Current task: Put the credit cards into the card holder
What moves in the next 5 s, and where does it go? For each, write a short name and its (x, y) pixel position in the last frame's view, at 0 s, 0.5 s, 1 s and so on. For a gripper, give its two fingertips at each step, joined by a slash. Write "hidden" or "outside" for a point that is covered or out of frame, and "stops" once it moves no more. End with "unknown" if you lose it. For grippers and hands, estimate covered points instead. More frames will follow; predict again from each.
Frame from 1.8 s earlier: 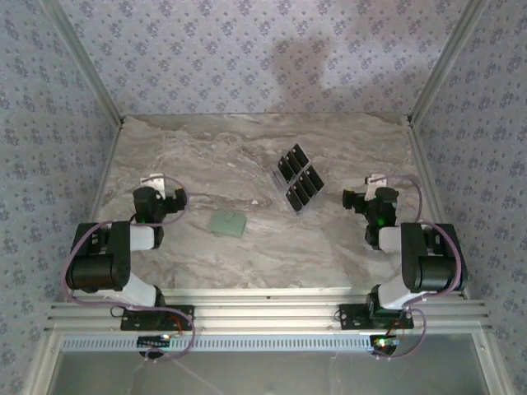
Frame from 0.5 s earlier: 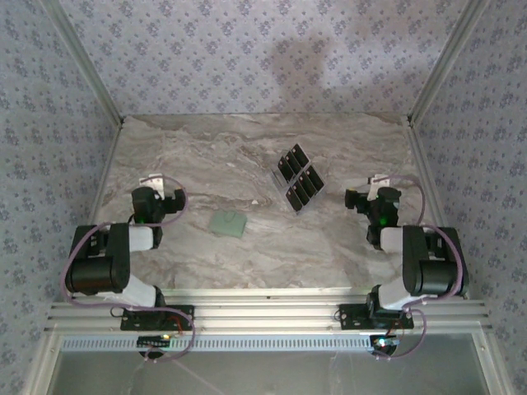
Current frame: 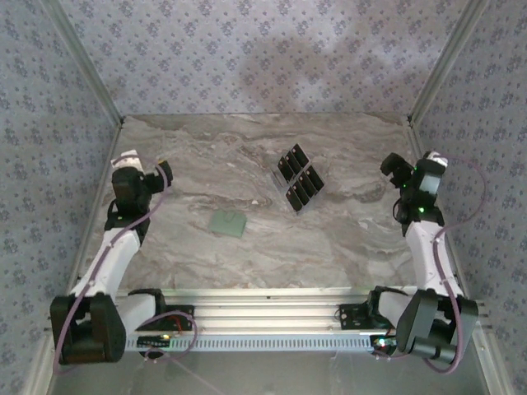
green card holder: (227, 223) (227, 223) (227, 223) (227, 223) (228, 222) (229, 220) (235, 214) (240, 205) stops
robot's left gripper: (131, 173)/(160, 163) (144, 215)/(167, 196) (144, 211)/(164, 189) (146, 214)/(163, 190) (147, 213)/(164, 189) (148, 213)/(165, 189) (156, 214)/(173, 190) (194, 215)/(207, 195) (211, 208)/(221, 192) (221, 204)/(228, 195) (225, 197)/(226, 196)
robot's right gripper: (392, 159)/(416, 177) (286, 191)/(309, 188) (230, 212)/(245, 201) (224, 217)/(234, 205) (224, 221)/(233, 209) (228, 218)/(230, 215) (232, 205)/(232, 205) (240, 197)/(240, 197) (238, 195)/(239, 195) (240, 199)/(240, 199) (248, 200)/(248, 200)

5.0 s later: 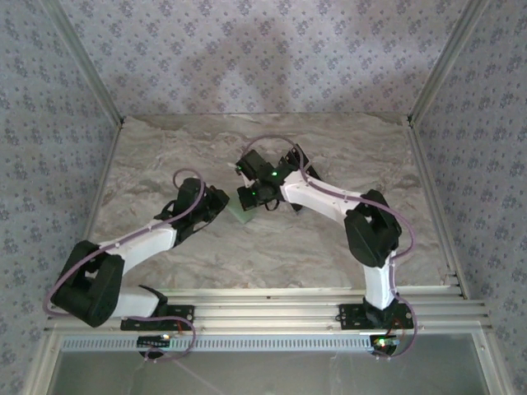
green card holder: (241, 206) (240, 201) (242, 200) (243, 201) (256, 211) (251, 217) (247, 215) (244, 212) (245, 210) (251, 213) (253, 215)
robot's left gripper: (226, 197)/(226, 196) (224, 189)/(225, 189) (230, 186)/(230, 186) (231, 187)/(232, 187) (219, 199)/(232, 189) (217, 209)/(230, 199) (210, 210)/(223, 200) (206, 212)/(219, 201) (206, 216)/(220, 205) (212, 210)/(227, 200) (223, 206)/(237, 198)
robot's right gripper: (247, 200)/(248, 200) (253, 200)/(263, 198) (256, 197)/(266, 195) (257, 196)/(260, 196) (254, 197)/(254, 197) (250, 202)/(250, 202) (251, 210)/(252, 211) (245, 199)/(245, 199) (274, 222)/(274, 222) (284, 227)/(285, 227) (286, 230)/(286, 230)

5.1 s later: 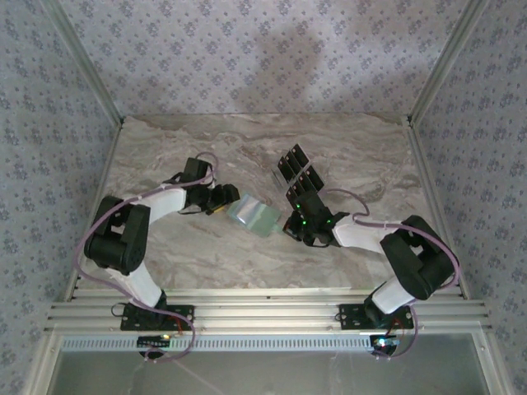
green card holder: (254, 216) (255, 214) (255, 216) (249, 225) (249, 235) (242, 229) stops
robot's left gripper: (224, 206)/(238, 199) (235, 203)/(238, 201) (236, 202)/(236, 202) (230, 216)/(230, 216) (235, 225)/(236, 225) (222, 223)/(222, 223) (209, 226)/(223, 221) (202, 232)/(217, 226) (203, 236)/(218, 231) stops
robot's right gripper: (286, 230)/(286, 230) (287, 232)/(287, 232) (283, 230)/(284, 231) (257, 214)/(268, 218) (261, 213)/(274, 217) (250, 231)/(263, 232) (251, 229)/(264, 231) (251, 229)/(264, 231) (248, 228)/(261, 230) (246, 230)/(258, 231) (244, 231)/(256, 231)

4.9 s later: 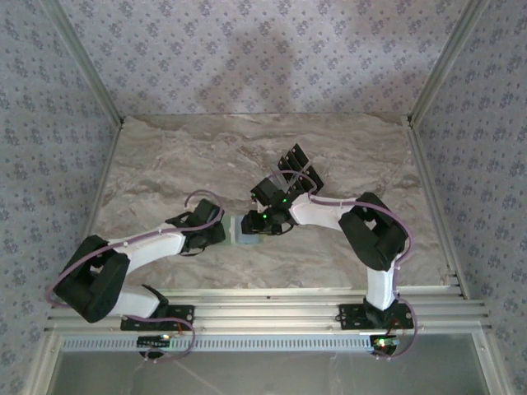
robot's left gripper: (203, 237)/(218, 232) (203, 237)/(218, 232) (191, 230)/(205, 222) (186, 229)/(200, 221) (188, 227)/(202, 218) (201, 222)/(216, 215) (201, 232)/(217, 228) (197, 234)/(214, 231) (193, 217)/(212, 211) stops
robot's right gripper: (245, 231)/(257, 232) (238, 227)/(249, 228) (232, 225)/(244, 225) (218, 228)/(230, 229) (216, 230)/(228, 230) (234, 219)/(245, 221) (242, 229)/(252, 232) (242, 229)/(253, 231) (261, 181)/(273, 181) (287, 192)/(296, 189) (289, 197)/(297, 193)

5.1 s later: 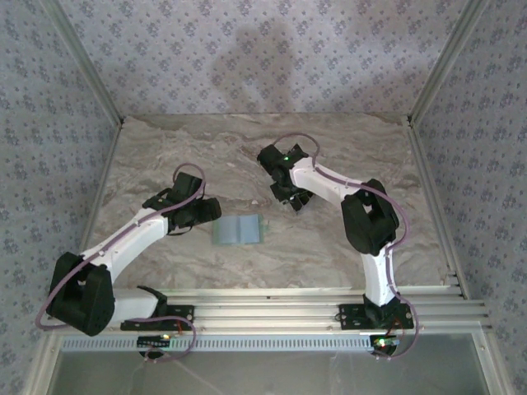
black credit card: (294, 200) (294, 200) (294, 200) (294, 200) (294, 200) (293, 200) (292, 199) (290, 199) (288, 199) (286, 200) (283, 200)

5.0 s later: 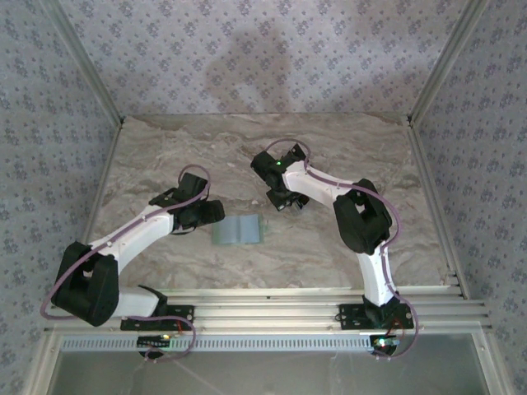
black credit card: (283, 200) (278, 189) (267, 204) (260, 225) (259, 229) (258, 227) (253, 225) (248, 223) (245, 224) stops
robot's left gripper: (197, 219)/(218, 213) (199, 219)/(221, 215) (207, 224)/(229, 224) (202, 225)/(225, 226) (196, 231)/(219, 233) stops
robot's right gripper: (290, 200)/(291, 199) (284, 186)/(285, 186) (269, 202)/(270, 202) (260, 224)/(261, 224) (263, 226)/(263, 226) (262, 225)/(263, 225) (253, 219)/(253, 219) (249, 219)/(249, 219) (248, 223)/(249, 223) stops

